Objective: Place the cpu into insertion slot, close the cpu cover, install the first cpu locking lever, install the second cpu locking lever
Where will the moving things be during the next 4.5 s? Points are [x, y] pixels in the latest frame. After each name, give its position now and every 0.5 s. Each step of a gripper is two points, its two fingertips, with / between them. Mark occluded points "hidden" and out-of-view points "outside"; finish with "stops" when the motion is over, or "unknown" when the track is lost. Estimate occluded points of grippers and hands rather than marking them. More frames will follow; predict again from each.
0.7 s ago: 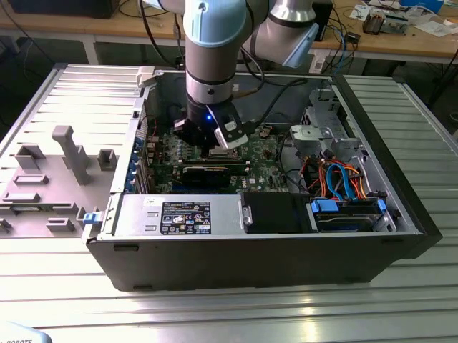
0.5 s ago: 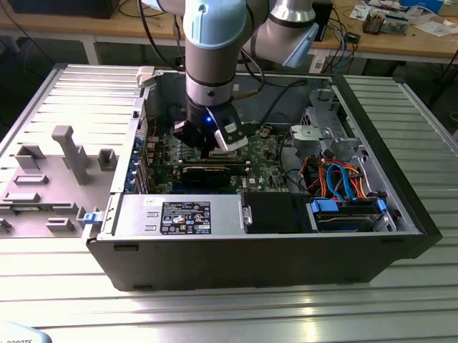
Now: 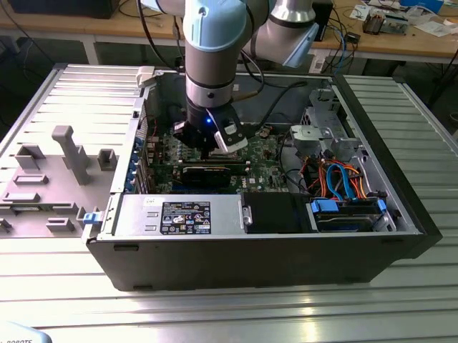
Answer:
gripper: [206, 157]/[205, 157] [205, 158]/[204, 158] [202, 158]/[202, 158] [202, 159]/[202, 159] [201, 159]/[201, 159] [201, 158]/[200, 158] [200, 157]/[200, 157] [200, 154]/[199, 154] [199, 147]/[199, 147] [199, 146]/[199, 146]

